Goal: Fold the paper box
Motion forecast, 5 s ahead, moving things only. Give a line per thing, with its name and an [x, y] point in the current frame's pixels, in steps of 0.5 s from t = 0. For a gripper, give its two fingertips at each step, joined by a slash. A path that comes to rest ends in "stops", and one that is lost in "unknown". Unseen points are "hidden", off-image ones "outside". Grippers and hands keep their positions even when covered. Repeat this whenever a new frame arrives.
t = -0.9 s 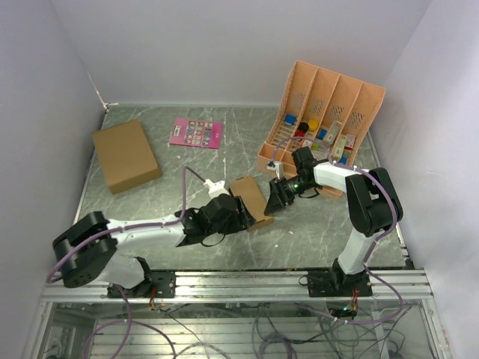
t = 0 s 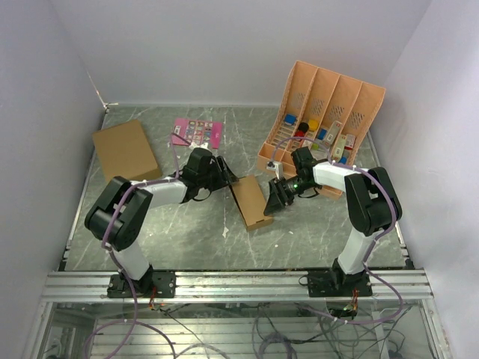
small brown paper box: [251, 202] [252, 202] [253, 201] [253, 201] [254, 201] [255, 200] [255, 198] [238, 195] [204, 190] [193, 194] [200, 201]
robot's left gripper: [228, 185]/[238, 180] [234, 183]/[236, 182] [215, 186]/[227, 183] [206, 197]/[219, 192] [224, 212]/[237, 206] [241, 208]/[253, 203] [247, 206]/[253, 202] [228, 189]/[238, 187] [185, 181]/[199, 186] [191, 192]/[203, 204] [220, 202]/[239, 216]
robot's right gripper: [265, 213]/[268, 211] [265, 214]/[268, 211] [266, 210]/[273, 203] [262, 197]/[270, 190] [264, 199]/[266, 198] [268, 198]/[269, 197] [268, 198]/[270, 197] [280, 185]/[287, 181] [286, 182]/[293, 178] stops

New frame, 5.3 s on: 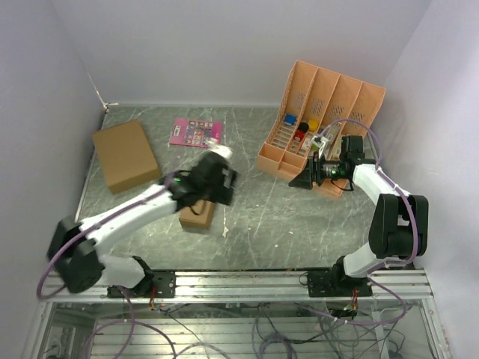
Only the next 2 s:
robot's left gripper: [210, 190]/[232, 196] [175, 187]/[189, 179] [155, 128]/[171, 128] [139, 95]/[159, 100] [141, 97]/[160, 101]
robot's right gripper: [289, 183]/[295, 179] [291, 180]/[295, 175] [317, 114]/[340, 90] [340, 74]/[376, 53] [348, 76]/[385, 61]

